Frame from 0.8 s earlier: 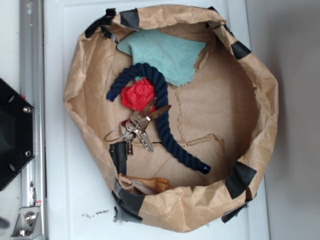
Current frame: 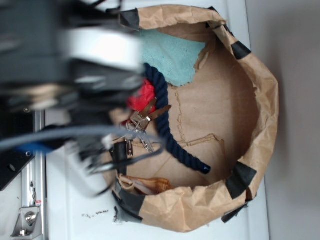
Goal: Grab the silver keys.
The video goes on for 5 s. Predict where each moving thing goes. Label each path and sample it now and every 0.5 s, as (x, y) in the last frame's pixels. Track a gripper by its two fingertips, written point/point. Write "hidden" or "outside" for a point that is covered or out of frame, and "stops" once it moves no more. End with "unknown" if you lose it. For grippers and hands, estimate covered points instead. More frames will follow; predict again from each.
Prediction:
red crumpled paper: (138, 95) (138, 95) (138, 95) (138, 95) (135, 93) (124, 97) (114, 101) (114, 102) (112, 103) (112, 103) (112, 100)
black robot gripper: (78, 104)/(118, 103) (99, 101)/(137, 101) (120, 97)/(157, 100) (142, 92)/(177, 95) (146, 99)/(180, 102) (139, 109)/(173, 113) (131, 116)/(165, 122) (133, 117)/(160, 121) (137, 118)/(152, 120) (139, 117)/(149, 118) (140, 114)/(149, 116)

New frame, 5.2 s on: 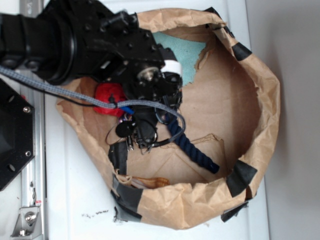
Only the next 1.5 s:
silver keys: (139, 124) (160, 119) (166, 119) (177, 131)
red crumpled paper: (112, 100) (120, 100) stops
black robot gripper: (141, 113)/(150, 115) (153, 109)/(162, 110) (158, 108)/(168, 109) (170, 121)/(181, 122)

